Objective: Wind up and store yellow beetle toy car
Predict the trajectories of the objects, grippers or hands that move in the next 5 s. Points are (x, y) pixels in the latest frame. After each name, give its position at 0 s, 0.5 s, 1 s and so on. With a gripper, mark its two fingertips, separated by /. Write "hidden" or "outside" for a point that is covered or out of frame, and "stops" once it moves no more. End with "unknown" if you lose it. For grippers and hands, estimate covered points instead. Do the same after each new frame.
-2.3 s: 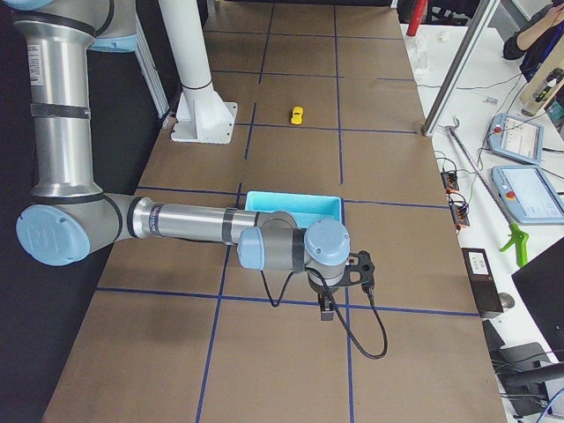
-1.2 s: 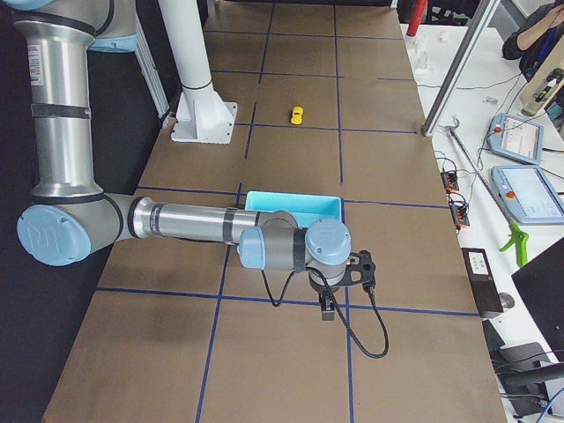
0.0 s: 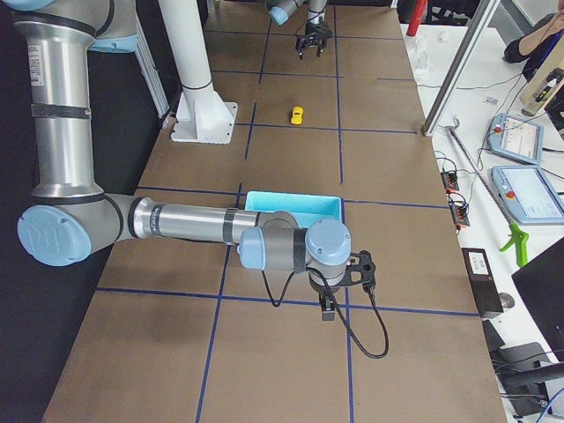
robot's left gripper: (318, 61)/(302, 63) (321, 82)/(303, 83) (317, 98)/(298, 97) (304, 110)/(287, 106) (305, 112)/(288, 109) (304, 116)/(288, 113) (301, 119)/(288, 116) (299, 120)/(290, 118) stops
robot's right gripper: (323, 278)/(326, 311) (323, 278)/(326, 311) (323, 278)/(326, 311) (322, 278)/(325, 311) (319, 280)/(322, 313) (316, 283)/(318, 316) (312, 285)/(314, 318) stops

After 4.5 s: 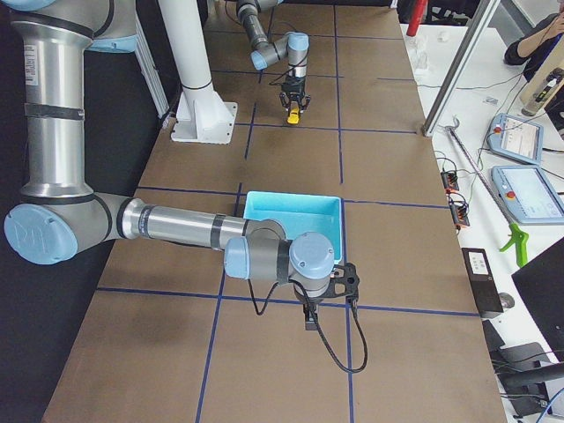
yellow beetle toy car: (293, 115) (292, 113) (290, 112) (288, 109) (285, 105) (285, 104) (285, 103) (284, 103) (284, 104) (284, 106) (275, 127)
robot's left gripper: (298, 120)/(289, 119) (295, 120)/(286, 118) (294, 118)/(285, 116) (292, 114)/(283, 112) (290, 110)/(281, 108) (289, 107)/(280, 106) (289, 107)/(281, 106) (289, 107)/(280, 105) (290, 105)/(281, 104) (295, 102)/(279, 99) (297, 98)/(280, 95)

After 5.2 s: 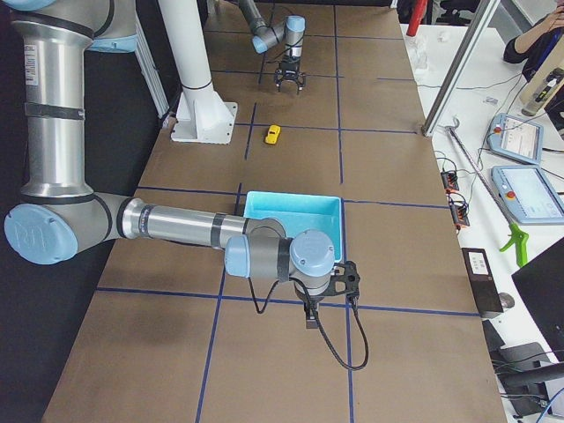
yellow beetle toy car: (272, 134) (271, 138) (270, 143) stops
robot's left gripper: (297, 97)/(280, 94) (300, 94)/(282, 92) (299, 91)/(282, 88) (297, 86)/(280, 84) (298, 84)/(281, 82) (304, 71)/(287, 70) (313, 58)/(297, 59) (316, 46)/(303, 50) (318, 30)/(310, 36) (318, 16)/(314, 22) (312, 3)/(311, 9)
robot's right gripper: (310, 285)/(311, 319) (311, 281)/(313, 314) (316, 254)/(320, 285) (317, 223)/(321, 253) (312, 188)/(325, 213) (297, 162)/(317, 177) (278, 139)/(300, 147) (257, 133)/(279, 137) (250, 133)/(271, 137) (255, 133)/(275, 136) (256, 136)/(276, 139)

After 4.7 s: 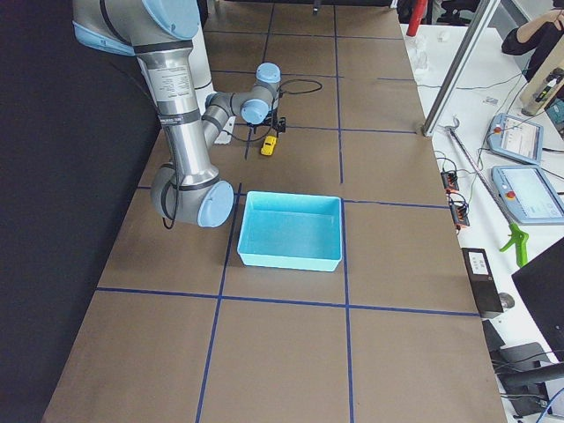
yellow beetle toy car: (269, 145) (269, 145) (269, 145) (269, 145) (269, 145) (269, 139) (277, 148) (289, 164) (300, 181) (303, 202) (305, 223)
robot's left gripper: (318, 12)/(315, 18) outside/(308, 6) stops
robot's right gripper: (256, 133)/(276, 137) (256, 137)/(276, 140) (259, 140)/(279, 143) (261, 141)/(281, 144) (261, 145)/(279, 147) (264, 137)/(275, 138) (271, 130)/(280, 131) (288, 134)/(299, 137) (295, 174)/(308, 175) (299, 207)/(312, 208) (303, 224)/(315, 226)

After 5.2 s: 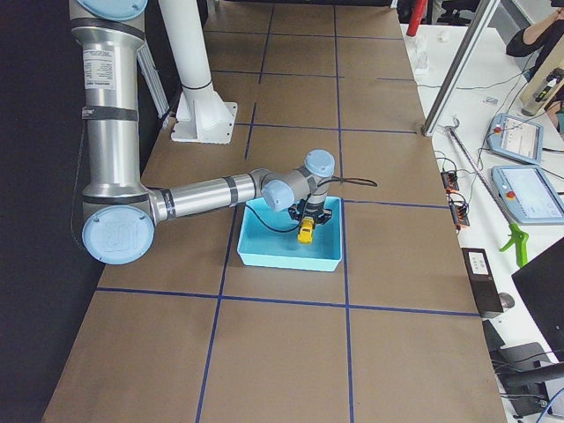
yellow beetle toy car: (306, 230) (293, 227) (286, 228) (282, 230) stops
robot's right gripper: (300, 225)/(312, 227) (288, 222)/(300, 223) (279, 222)/(290, 223) (277, 223)/(289, 225) (271, 218)/(295, 222) (275, 200)/(300, 206) (295, 206)/(318, 224) (299, 258)/(310, 289) (299, 281)/(302, 315) (307, 279)/(309, 312) (309, 278)/(308, 310)

